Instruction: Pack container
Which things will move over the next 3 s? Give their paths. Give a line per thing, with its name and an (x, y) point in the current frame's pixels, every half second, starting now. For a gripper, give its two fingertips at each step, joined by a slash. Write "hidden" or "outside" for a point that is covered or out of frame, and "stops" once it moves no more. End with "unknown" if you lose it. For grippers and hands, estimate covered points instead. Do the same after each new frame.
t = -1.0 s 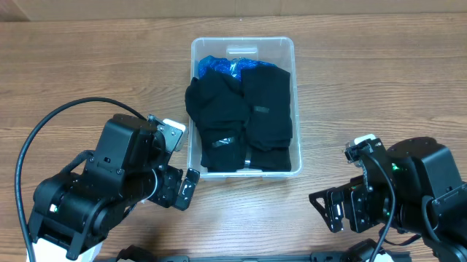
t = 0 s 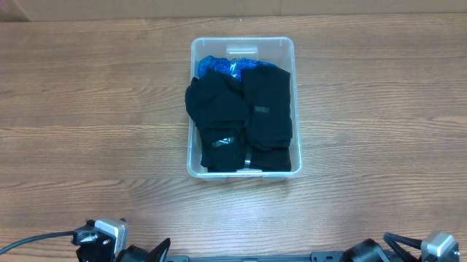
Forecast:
robot's left gripper: (128, 221)/(170, 239) (124, 206)/(168, 220) (146, 163)/(182, 169) stops
robot's right gripper: outside/(387, 235) outside/(387, 235) outside/(387, 235) outside/(387, 235) (347, 226)/(388, 200) (316, 173)/(353, 163) (318, 172)/(354, 163)

